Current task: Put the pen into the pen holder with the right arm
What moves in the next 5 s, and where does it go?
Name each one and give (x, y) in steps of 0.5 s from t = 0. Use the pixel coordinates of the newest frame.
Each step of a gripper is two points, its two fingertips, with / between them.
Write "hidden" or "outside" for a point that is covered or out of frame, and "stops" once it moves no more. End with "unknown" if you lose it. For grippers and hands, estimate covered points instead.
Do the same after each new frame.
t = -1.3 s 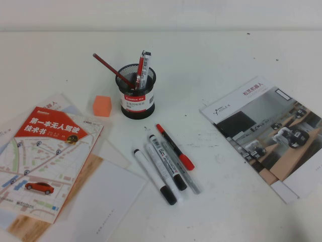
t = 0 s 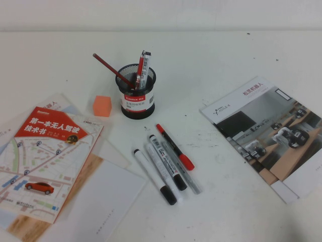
red and black marker pen: (176, 147) (176, 147) (176, 147) (176, 147) (176, 147) (176, 147) (176, 147) (176, 143) (167, 119) (145, 62) (136, 60)
robot's right gripper: outside outside outside (314, 141)/(314, 141) (217, 136)/(217, 136) (170, 142)/(181, 134) (175, 144)/(185, 135) (175, 149)/(180, 144) (161, 118)/(164, 117) (155, 66)/(159, 65) (125, 49)/(130, 47)

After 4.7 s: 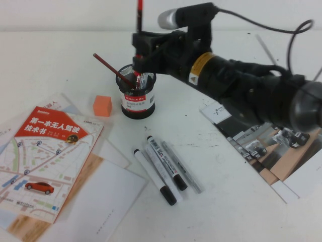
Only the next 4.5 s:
red and black marker pen: (139, 37) (133, 76) (136, 80) stops
robot's right gripper: (135, 39)/(139, 38) (120, 56)/(133, 52) (134, 43)/(135, 42) (208, 93)/(208, 93) (279, 157)/(280, 157) outside outside outside outside outside

